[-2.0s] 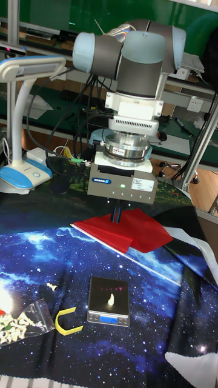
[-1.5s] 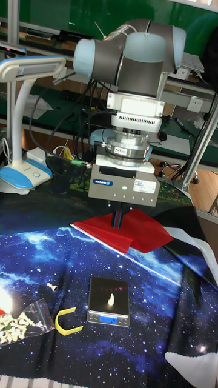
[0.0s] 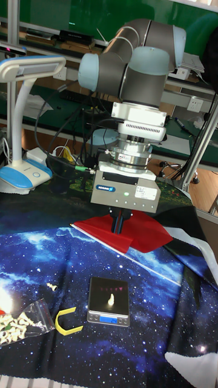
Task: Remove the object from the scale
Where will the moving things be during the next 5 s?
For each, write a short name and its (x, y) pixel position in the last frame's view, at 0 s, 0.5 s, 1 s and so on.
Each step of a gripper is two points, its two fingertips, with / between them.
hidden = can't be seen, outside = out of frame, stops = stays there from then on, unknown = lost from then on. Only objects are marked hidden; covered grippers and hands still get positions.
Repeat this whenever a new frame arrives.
robot gripper: (113, 233)/(119, 234) (111, 234)/(117, 235) (109, 235)/(115, 236) (109, 236)/(115, 237) (109, 236)/(115, 237) (112, 242)/(118, 243) (116, 248)/(122, 248) (116, 251)/(122, 252) (110, 252)/(116, 253) (110, 254)/(116, 254) (112, 256)/(118, 257)

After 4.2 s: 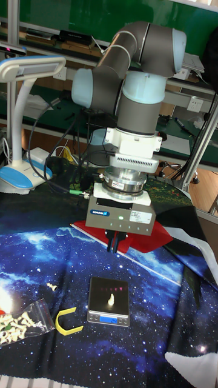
robot gripper: (109, 252)/(115, 253) (111, 255)/(117, 255) (113, 257)/(119, 258) (114, 264)/(121, 264) (111, 279)/(119, 280) (108, 295)/(117, 295) (106, 295)/(116, 295) (108, 293)/(117, 294) (111, 296)/(121, 296) (110, 298)/(120, 298) (108, 300)/(118, 301)

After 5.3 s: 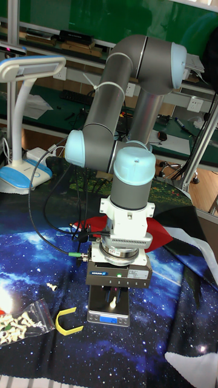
white chess piece: (113, 302) (113, 302) (113, 302) (113, 302) (113, 303) (112, 303) (109, 298) (103, 293) (84, 288) (69, 283) (57, 279)
robot gripper: (108, 301)/(118, 302) (108, 303)/(118, 303) (108, 304)/(118, 305) (108, 307)/(119, 307) (109, 306)/(117, 307) (110, 305)/(115, 306) (106, 301)/(112, 302) (100, 297)/(105, 297) (81, 292)/(87, 292) (66, 287)/(72, 287) (54, 283)/(60, 283)

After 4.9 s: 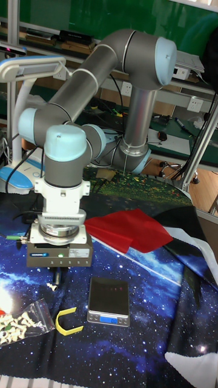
white chess piece: (57, 279) (54, 277) (49, 275) (45, 273) stops
robot gripper: (54, 283)/(60, 283) (51, 281)/(57, 281) (46, 279)/(53, 279) (42, 277)/(49, 277) (42, 277)/(49, 277) (40, 277)/(50, 276) (38, 275)/(52, 274) (35, 274)/(54, 272) (55, 268)/(71, 266) (81, 261)/(92, 260) (107, 254)/(112, 254)

